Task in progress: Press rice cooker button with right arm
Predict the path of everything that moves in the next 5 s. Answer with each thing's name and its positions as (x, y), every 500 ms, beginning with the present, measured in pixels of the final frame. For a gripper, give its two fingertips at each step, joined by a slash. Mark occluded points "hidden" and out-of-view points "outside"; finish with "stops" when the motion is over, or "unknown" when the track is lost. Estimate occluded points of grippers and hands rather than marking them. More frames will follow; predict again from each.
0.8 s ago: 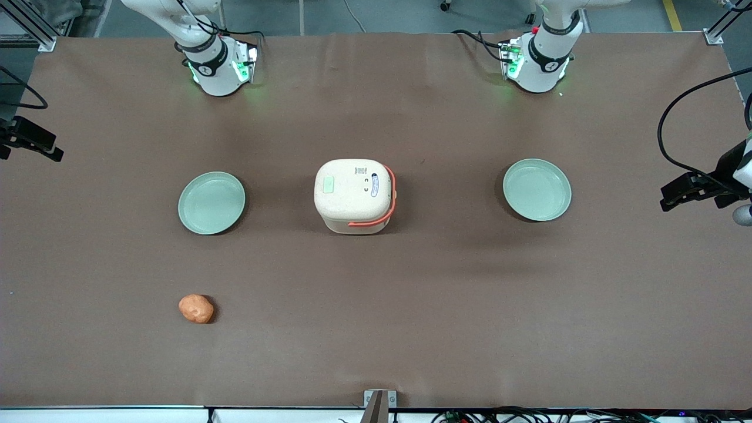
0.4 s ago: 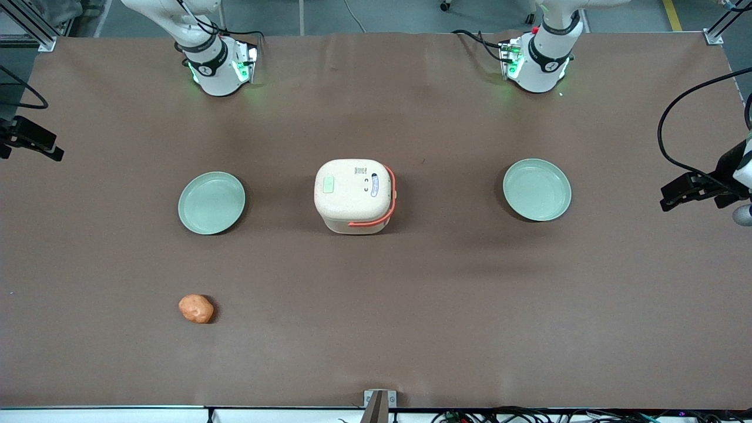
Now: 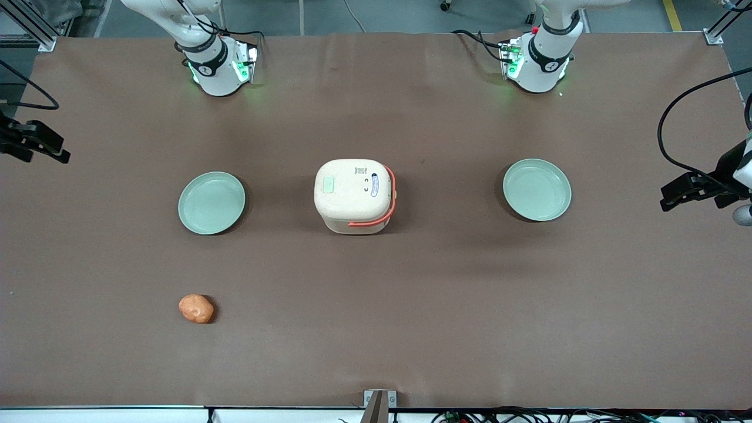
gripper: (34, 158)/(69, 159) (159, 177)/(160, 177) (269, 178)/(270, 178) (317, 182)/(317, 181) (327, 185)/(328, 185) (328, 184)/(328, 184) (328, 185)/(329, 185) (304, 166)/(305, 166) (216, 171)/(220, 172) (109, 169)/(132, 175) (49, 155)/(93, 161)

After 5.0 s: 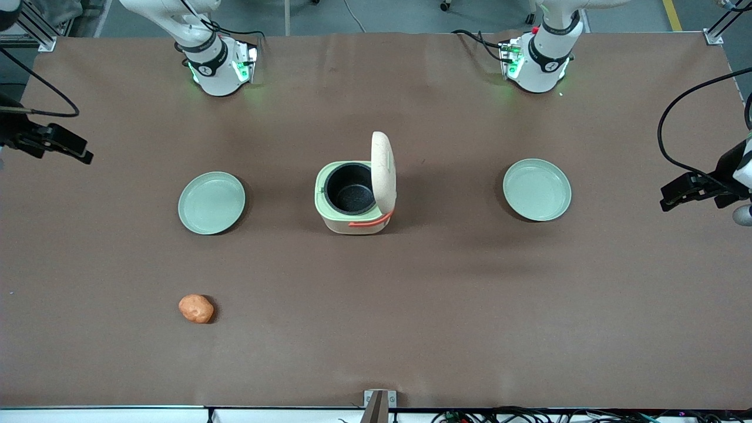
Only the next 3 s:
gripper: (47, 155)/(91, 160) (23, 143)/(70, 147) (19, 146)/(67, 150) (12, 146)/(59, 151) (15, 148)/(63, 152) (20, 153)/(67, 156) (20, 152)/(68, 155)

